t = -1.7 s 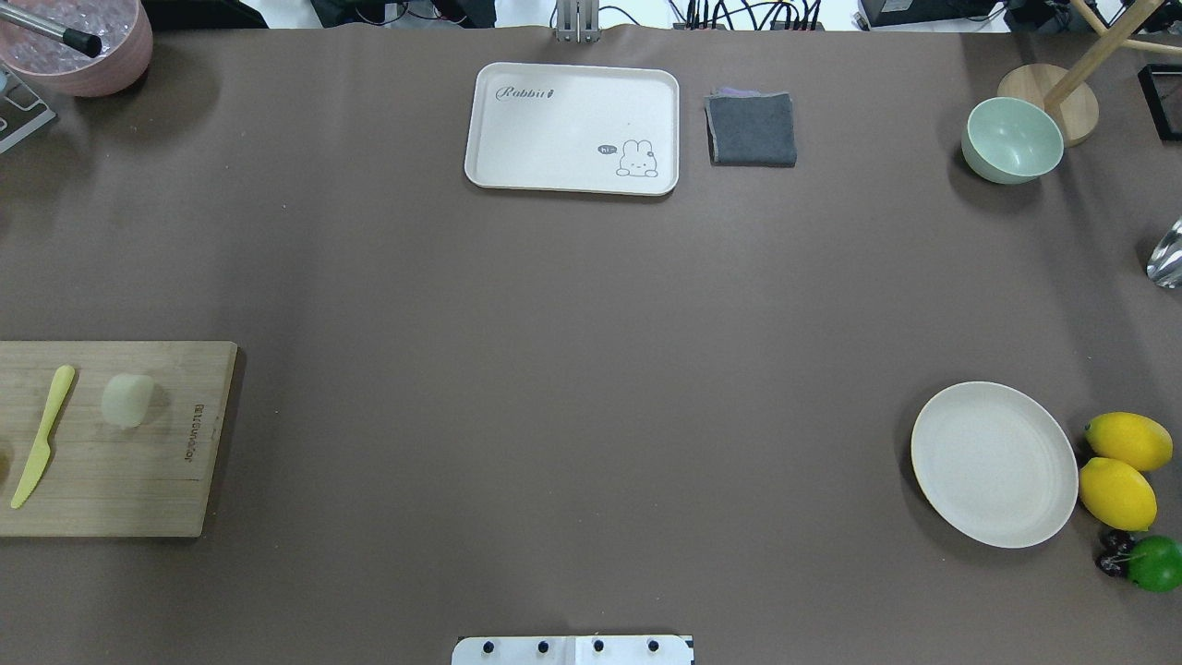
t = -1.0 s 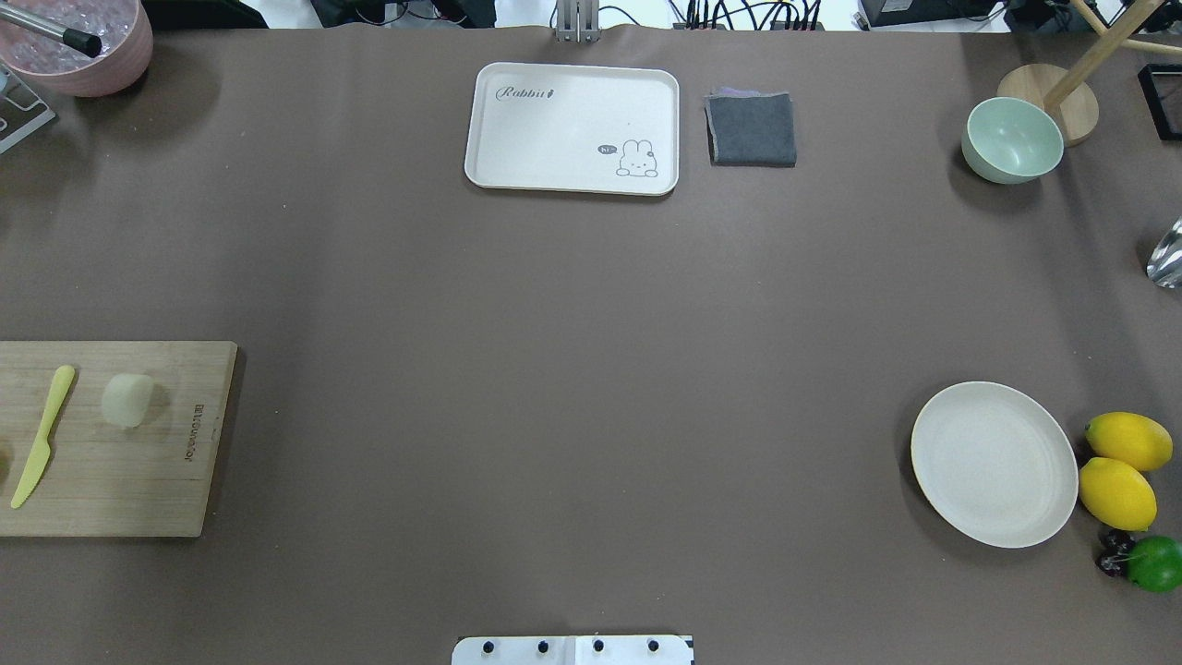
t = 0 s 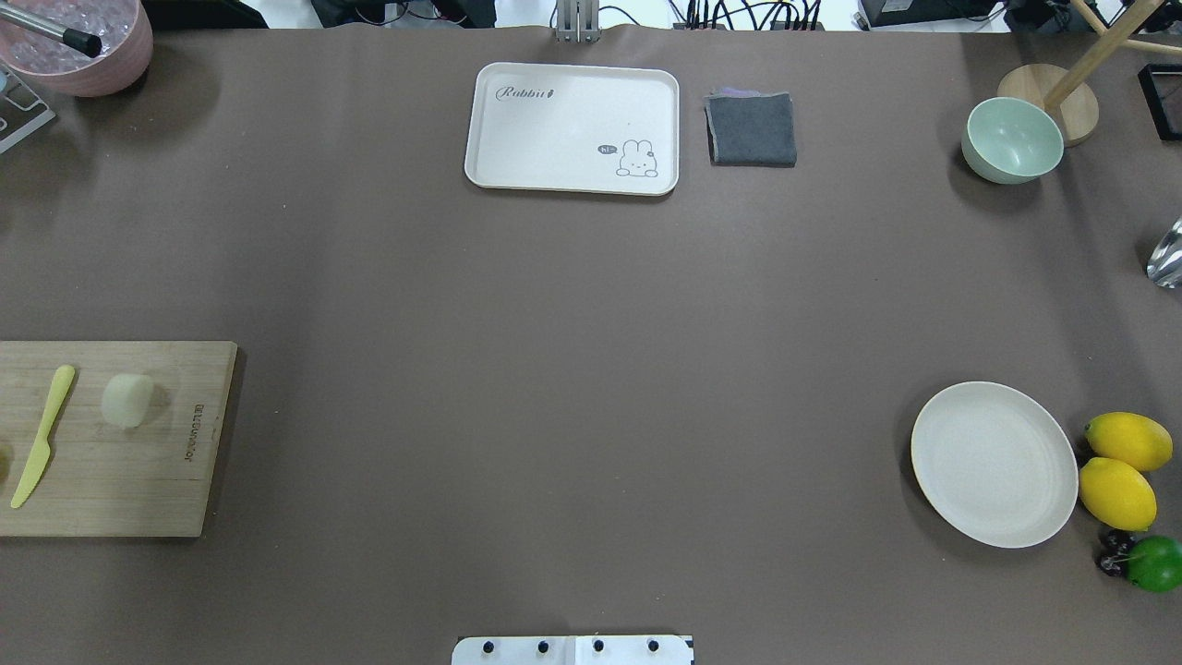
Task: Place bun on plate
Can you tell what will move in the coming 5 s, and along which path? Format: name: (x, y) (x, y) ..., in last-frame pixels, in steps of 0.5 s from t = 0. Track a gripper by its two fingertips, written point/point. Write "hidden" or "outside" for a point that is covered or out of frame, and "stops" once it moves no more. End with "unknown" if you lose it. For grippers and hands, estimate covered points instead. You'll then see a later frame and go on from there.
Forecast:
round white plate: (994, 464) (994, 464) (994, 464) (994, 464) (994, 464) (994, 464) (991, 461) (986, 457) (981, 456) (897, 400) (711, 376)
robot's right gripper: outside outside outside (1126, 297)/(1174, 281) (1063, 342)/(1104, 321) (1032, 378)/(1068, 360) (1032, 406)/(1061, 392) (1030, 423)/(1052, 411) (1039, 422)/(1040, 422) (971, 383)/(972, 382) (778, 360)/(780, 360)

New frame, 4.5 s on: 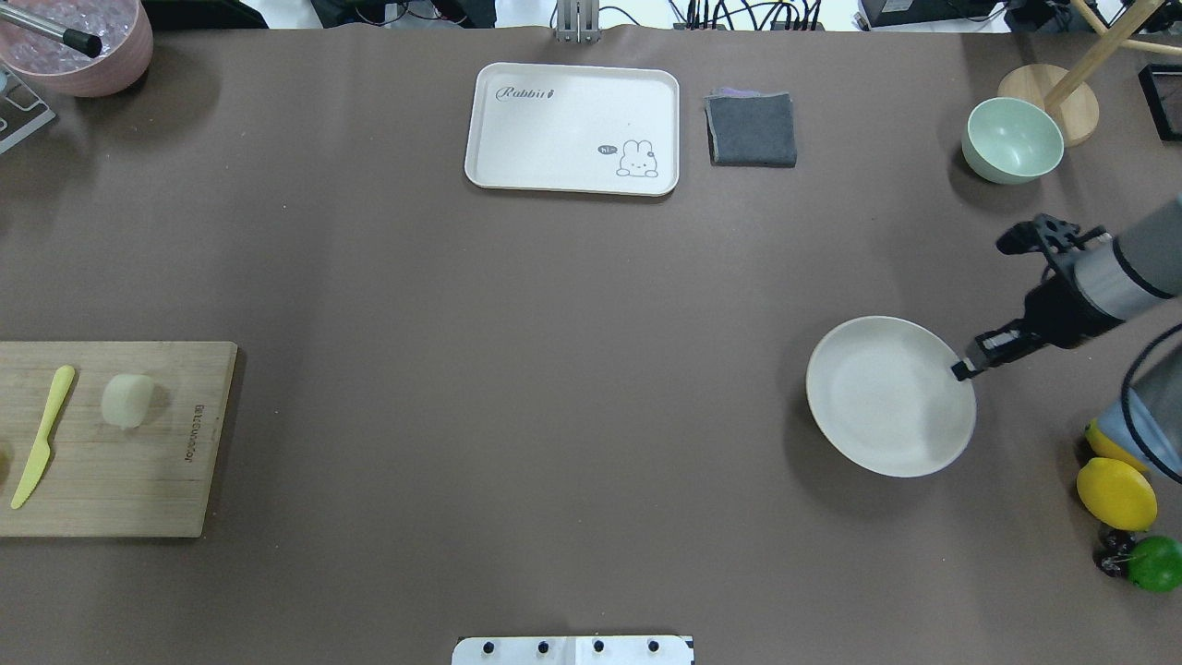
round white plate: (890, 395) (698, 374) (586, 376) (554, 372) stops
pale steamed bun: (126, 399) (126, 399) (126, 399) (126, 399) (126, 399) (126, 398) (132, 389) (263, 341) (426, 339) (490, 347) (554, 355)
robot's left gripper: outside outside outside/(33, 271) (53, 315)/(120, 321) (80, 378)/(146, 383) (95, 398)/(151, 403) (140, 388)/(152, 389) (269, 336)/(279, 336) (468, 345)/(475, 345) (555, 355)/(562, 354) (547, 364)/(554, 363)
robot's right gripper: (960, 377)/(961, 377) (766, 362)/(768, 362) (653, 377)/(655, 377) (626, 370)/(631, 371) (603, 334)/(646, 342) (609, 312)/(678, 327) (617, 303)/(688, 319) (780, 246)/(850, 262) (987, 255)/(1055, 256) (1092, 279)/(1160, 273) (1098, 282)/(1166, 277)

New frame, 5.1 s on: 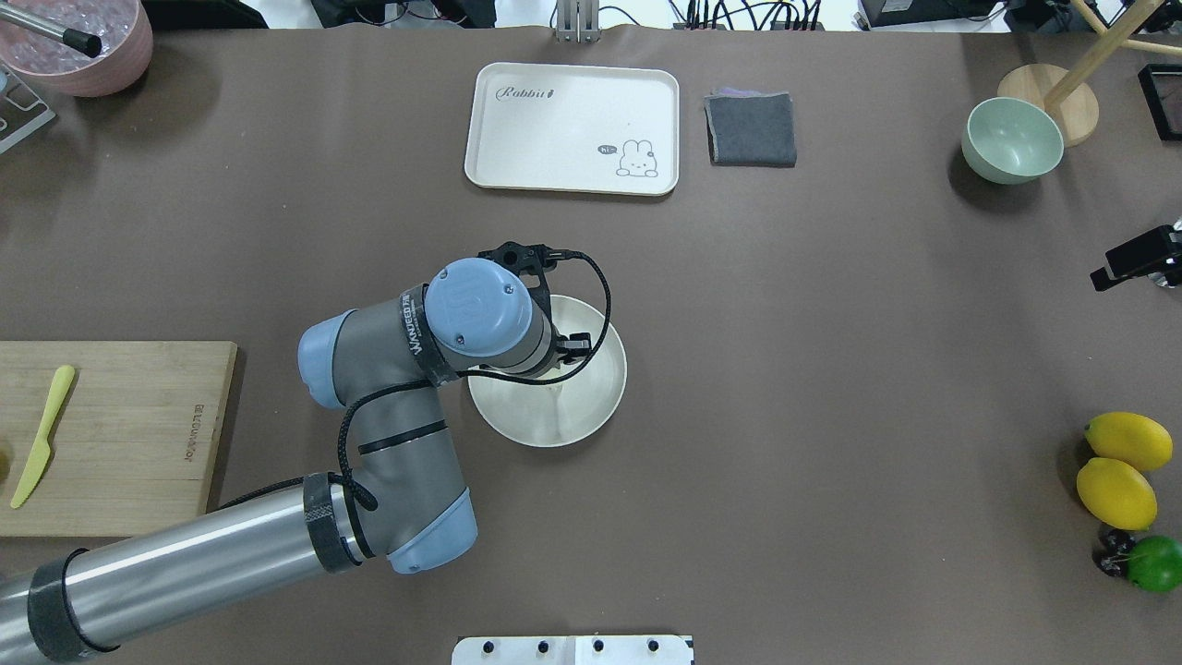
robot's left gripper: (543, 365)/(554, 364) (524, 366)/(570, 361) (518, 364)/(574, 359) (523, 351)/(583, 344) (463, 302)/(536, 292) (217, 221)/(286, 235) outside outside outside outside outside
robot's right gripper: (1098, 282)/(1165, 277) (1096, 282)/(1164, 277) (1096, 283)/(1164, 277) (1096, 282)/(1164, 277) (1109, 267)/(1178, 262) (1170, 250)/outside outside outside outside outside outside

